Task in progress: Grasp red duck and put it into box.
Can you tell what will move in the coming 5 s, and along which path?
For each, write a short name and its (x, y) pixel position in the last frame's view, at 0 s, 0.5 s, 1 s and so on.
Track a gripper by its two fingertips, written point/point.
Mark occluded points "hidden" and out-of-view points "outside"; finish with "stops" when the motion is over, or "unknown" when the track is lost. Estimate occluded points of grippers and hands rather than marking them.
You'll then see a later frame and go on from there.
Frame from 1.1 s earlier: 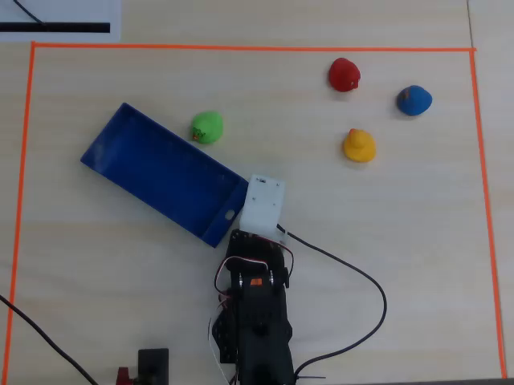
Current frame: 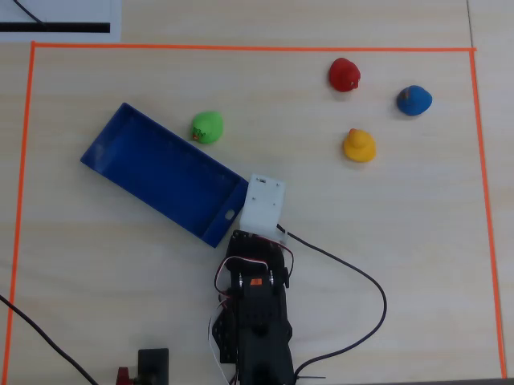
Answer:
gripper: (251, 238)/(251, 238) (296, 170)/(274, 160) (372, 93)/(334, 72) (405, 60)/(367, 42) (368, 53)/(331, 39) (367, 40)/(331, 27) (375, 48)/(340, 35) (368, 54)/(335, 41) (366, 68)/(333, 54) (362, 75)/(338, 65) (359, 82)/(353, 79)

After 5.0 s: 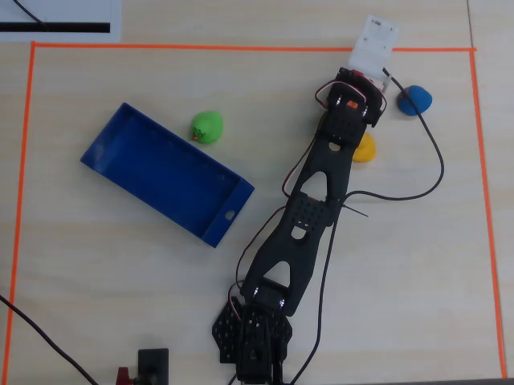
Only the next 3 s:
red duck: hidden hidden hidden hidden (164, 191) (191, 185) (195, 185)
gripper: (359, 82)/(353, 79) (373, 51)/(367, 47) (244, 119)/(237, 115) (155, 182)/(147, 181) (165, 166)/(138, 161) (227, 175)/(225, 175) (253, 237)/(253, 237)

